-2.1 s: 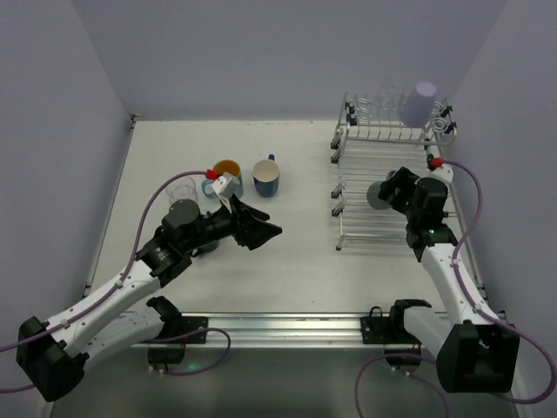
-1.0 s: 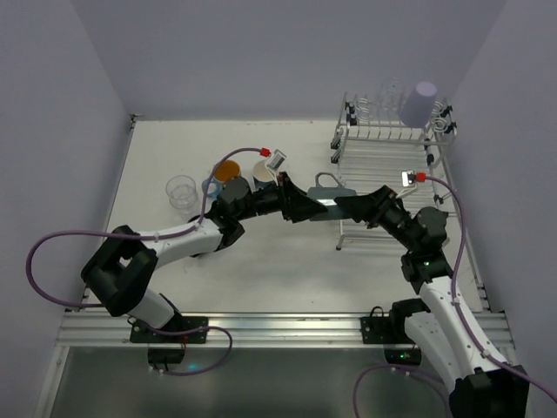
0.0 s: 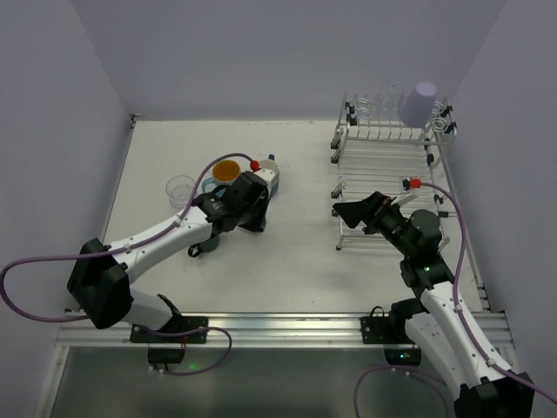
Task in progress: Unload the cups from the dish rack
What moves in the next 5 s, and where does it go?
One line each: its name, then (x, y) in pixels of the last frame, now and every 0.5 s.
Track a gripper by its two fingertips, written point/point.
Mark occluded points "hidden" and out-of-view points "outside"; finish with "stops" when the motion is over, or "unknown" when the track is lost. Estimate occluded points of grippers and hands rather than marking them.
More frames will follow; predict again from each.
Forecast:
clear glass tumbler: (389, 99) (389, 99) (389, 99) (389, 99) (389, 99) hidden hidden hidden hidden hidden (343, 146)
robot's left gripper: (262, 222)/(264, 223) (250, 227)/(251, 228) (241, 210)/(262, 218) (227, 180)/(253, 193) (233, 204)/(256, 221) (234, 205)/(257, 222) (236, 205)/(259, 222) (236, 205)/(260, 221) (236, 204)/(260, 221) (236, 203)/(259, 219) (250, 203)/(268, 216)
robot's right gripper: (336, 204)/(351, 207) (337, 210)/(355, 212) (341, 208)/(360, 209) (362, 151)/(384, 158) (377, 76)/(411, 88) (377, 70)/(408, 78) (376, 81)/(408, 87) (381, 82)/(410, 88) (378, 83)/(402, 87) (369, 75)/(396, 78) (337, 143)/(359, 145)

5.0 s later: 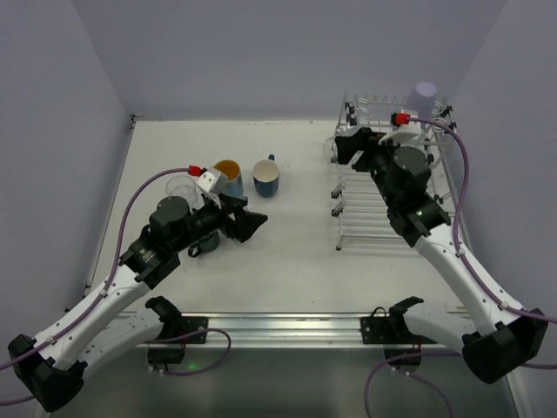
clear glass tumbler: (343, 146) (324, 193) (306, 199) (291, 191) (291, 183) hidden (296, 192) stops
robot's left gripper: (248, 203)/(266, 216) (290, 212)/(296, 218) (301, 208)/(304, 212) (293, 199)/(294, 199) (299, 190)/(301, 190) (307, 192)/(309, 193) (302, 195)/(308, 198) (295, 182)/(313, 191) (250, 168)/(274, 181) (207, 203)/(235, 215) (215, 207)/(242, 220)
robot's right gripper: (339, 136)/(362, 139) (324, 185)/(333, 185) (303, 198)/(309, 198) (307, 197)/(321, 198) (343, 193)/(367, 193) (354, 199)/(380, 201) (364, 201)/(391, 204) (363, 194)/(392, 197) (398, 141)/(432, 155) (408, 93)/(441, 106) (406, 89)/(435, 97)

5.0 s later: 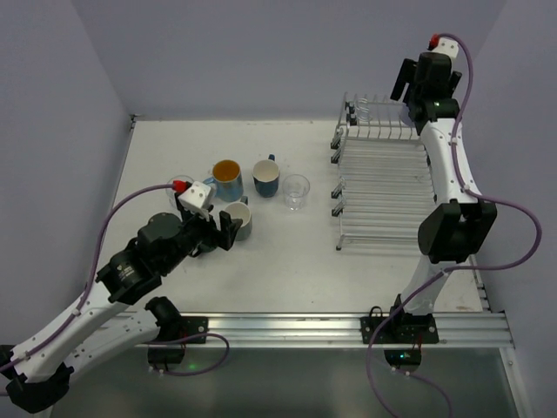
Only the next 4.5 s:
lavender plastic cup: (419, 104) (410, 109) (363, 155) (307, 212) (293, 203) (279, 226) hidden hidden (274, 234) (274, 234)
robot's left gripper: (215, 207)/(242, 220) (223, 209)/(248, 224) (271, 208)/(287, 222) (303, 216)/(308, 222) (299, 209)/(300, 210) (285, 234)/(287, 235) (282, 243)/(285, 246) (278, 227)/(298, 240) (235, 173)/(266, 191) unknown
robot's right gripper: (406, 89)/(435, 97) (410, 90)/(434, 99) (329, 170)/(341, 171) (310, 207)/(313, 204) (309, 212)/(316, 210) (339, 213)/(358, 212) (345, 217)/(366, 216) (360, 211)/(382, 210) (427, 213)/(448, 213) unknown

